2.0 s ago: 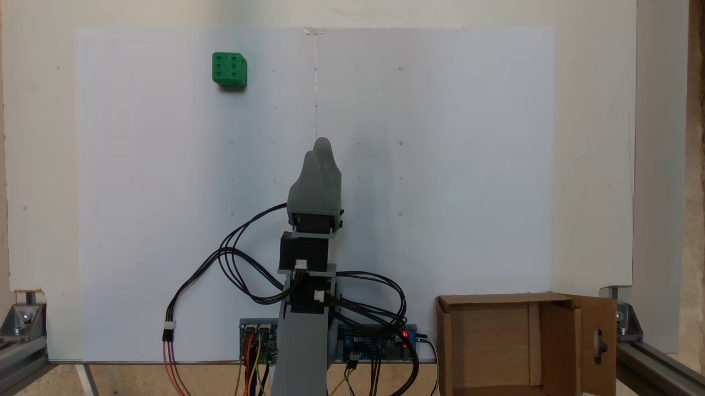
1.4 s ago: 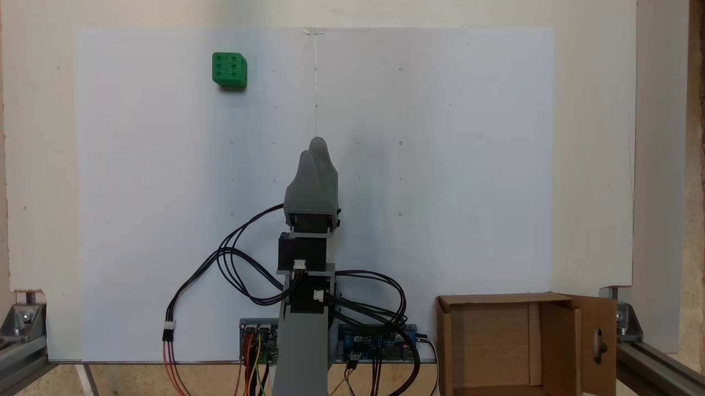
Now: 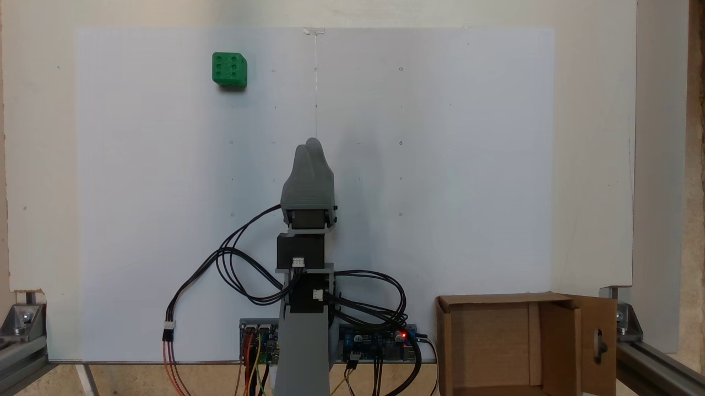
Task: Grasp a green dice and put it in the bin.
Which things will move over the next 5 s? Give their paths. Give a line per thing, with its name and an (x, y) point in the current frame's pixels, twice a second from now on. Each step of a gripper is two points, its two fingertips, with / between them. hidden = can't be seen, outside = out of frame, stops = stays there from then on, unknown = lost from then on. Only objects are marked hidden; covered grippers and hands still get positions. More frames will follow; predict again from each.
gripper: (301, 150)/(308, 147) (301, 88)/(308, 109) (310, 74)/(306, 119) (294, 102)/(286, 151) (237, 42)/(235, 97) (217, 13)/(214, 69) (220, 10)/(216, 64) (209, 19)/(208, 71) (218, 27)/(215, 75) (228, 26)/(224, 74) (231, 27)/(226, 74)

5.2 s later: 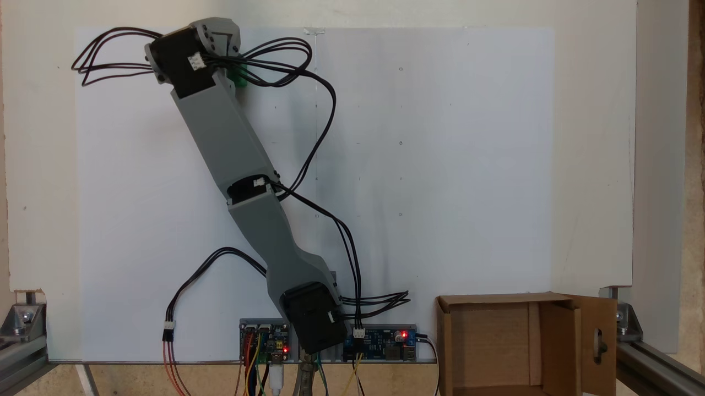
green dice: (229, 70) (229, 70) (229, 70) (230, 71) (231, 73) (231, 73) (232, 73) (233, 74) (239, 79) (253, 91) (282, 102)
gripper: (230, 28)/(225, 75) (235, 34)/(229, 79) (236, 44)/(231, 87) (240, 55)/(235, 97) (237, 41)/(232, 83) (237, 42)/(233, 83) (238, 45)/(234, 83) (237, 56)/(234, 84) (239, 64)/(237, 85) (229, 57)/(226, 81) (362, 104)/(347, 124)

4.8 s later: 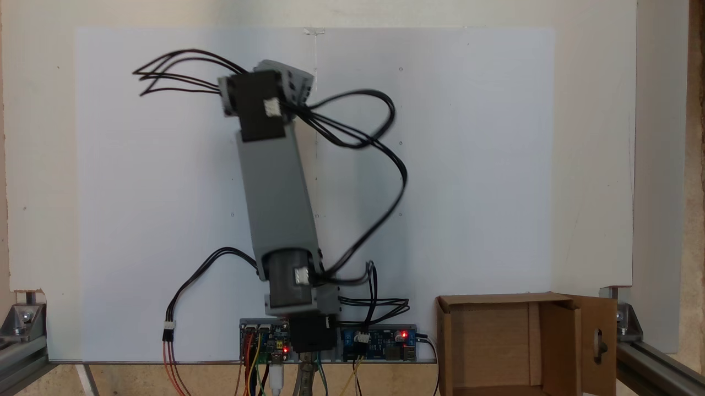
green dice: (282, 102) hidden (482, 318) (494, 333) (501, 339) (499, 331) stops
gripper: (294, 79)/(286, 102) (443, 176)/(424, 191) (523, 333)/(498, 338) (545, 355)/(520, 357) (542, 345)/(507, 349) (596, 357)/(554, 351) (542, 138)/(494, 162) (335, 90)/(329, 132) (328, 100)/(325, 129) (322, 126)/(321, 143) (322, 146)/(322, 154)

